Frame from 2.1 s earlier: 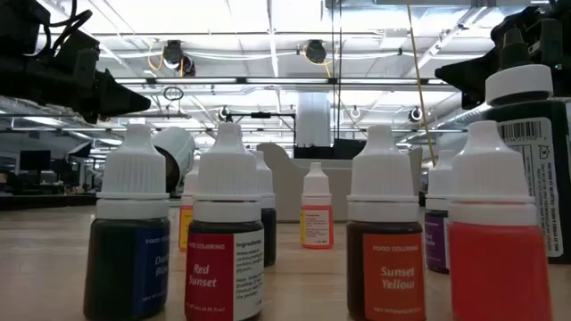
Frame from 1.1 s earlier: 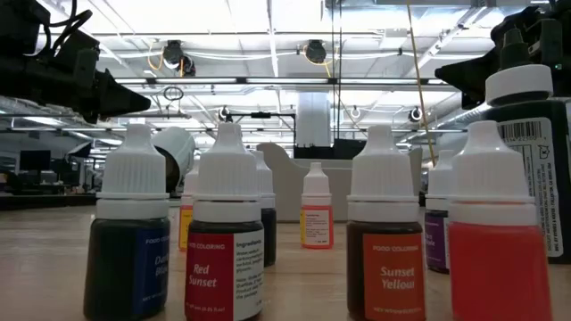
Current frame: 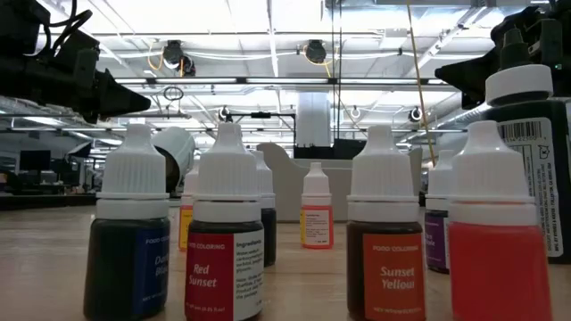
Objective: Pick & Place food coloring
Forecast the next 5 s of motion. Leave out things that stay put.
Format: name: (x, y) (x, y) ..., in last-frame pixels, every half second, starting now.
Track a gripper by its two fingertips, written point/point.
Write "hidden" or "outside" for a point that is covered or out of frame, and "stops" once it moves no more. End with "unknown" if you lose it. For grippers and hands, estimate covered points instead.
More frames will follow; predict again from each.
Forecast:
robot's left gripper: (153, 106)/(153, 105) (153, 106)/(153, 105) (153, 106)/(153, 105) (153, 106)/(153, 105) (153, 106)/(153, 105) (153, 106)/(153, 105) (153, 105)/(154, 104) (153, 105)/(154, 104) (153, 103)/(154, 101) (155, 85)/(155, 82) (146, 45)/(143, 43)

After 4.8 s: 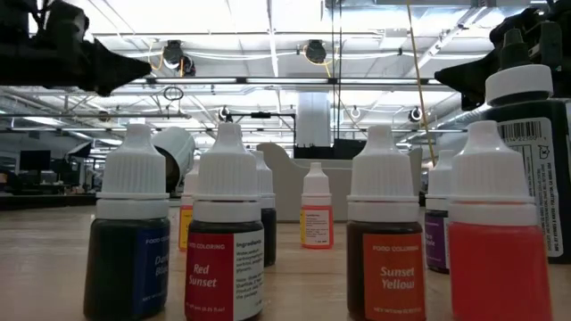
robot's left gripper: (154, 67)/(153, 65) (144, 32)/(141, 29) (147, 35)/(145, 33) (151, 47)/(150, 44) (152, 50)/(151, 48) (152, 51)/(151, 49) (152, 54)/(152, 51) (154, 64)/(153, 62) (155, 74)/(154, 72) stops
robot's right gripper: (441, 105)/(441, 105) (441, 108)/(441, 108) (440, 100)/(440, 100) (453, 36)/(453, 36) (502, 5)/(502, 5) outside outside outside outside outside outside

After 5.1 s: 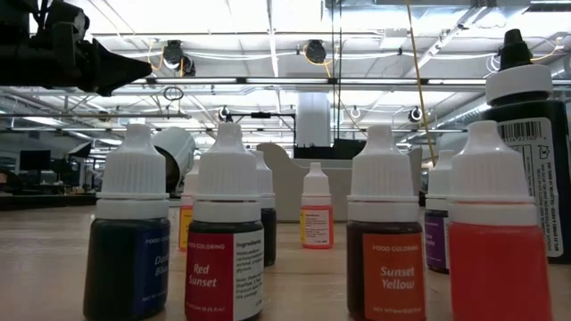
purple-capped food coloring bottle: hidden hidden hidden hidden hidden hidden (548, 73) (475, 73) (395, 73) (309, 73) (294, 126)
robot's right gripper: outside outside outside outside outside outside (540, 60)/(531, 67) (468, 66)/(469, 69) (385, 39)/(389, 43) (304, 63)/(306, 67) (282, 119)/(286, 121)

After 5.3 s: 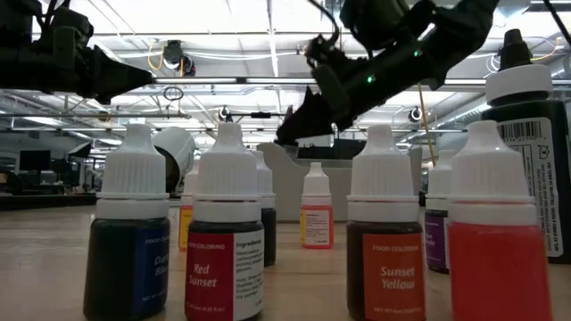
purple-capped food coloring bottle: (285, 158) (281, 175) stops
robot's left gripper: (155, 79)/(154, 77) (155, 79)/(154, 77) (155, 79)/(154, 77) (155, 79)/(154, 77) (155, 79)/(154, 77) (155, 80)/(154, 78) (155, 83)/(154, 81) (154, 59)/(153, 57) (151, 45)/(149, 43) stops
robot's right gripper: (277, 150)/(282, 151) (275, 173)/(281, 172) (271, 168)/(279, 169) (263, 159)/(274, 161) (257, 141)/(268, 145) (308, 87)/(312, 98) (412, 73)/(408, 78) (434, 106)/(433, 106) (426, 110)/(426, 110) (428, 122)/(427, 123) (430, 146)/(430, 146)

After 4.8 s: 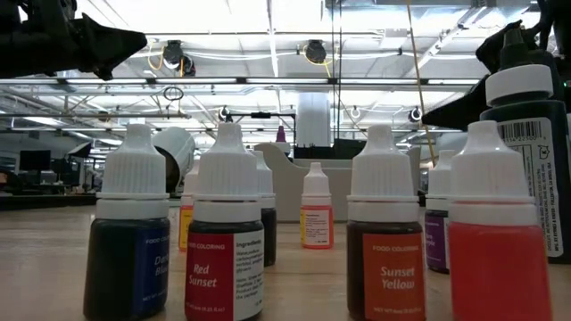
robot's right gripper: (430, 145)/(430, 145) (427, 132)/(427, 132) (427, 132)/(427, 132) (427, 132)/(427, 132) (424, 95)/(424, 96) (421, 88)/(421, 88) (418, 98)/(418, 98) (414, 104)/(414, 104) (413, 96)/(413, 96) (412, 9)/(411, 9) outside

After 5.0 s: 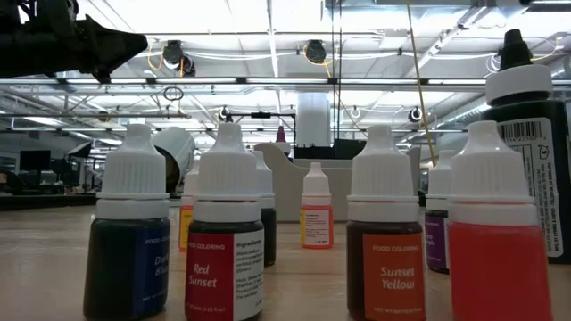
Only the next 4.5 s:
blue-capped food coloring bottle: hidden hidden hidden hidden hidden hidden hidden (563, 80) (486, 77) (404, 74)
robot's right gripper: outside outside outside outside outside outside outside outside/(556, 103) (465, 82)/(455, 89) (393, 54)/(390, 61)

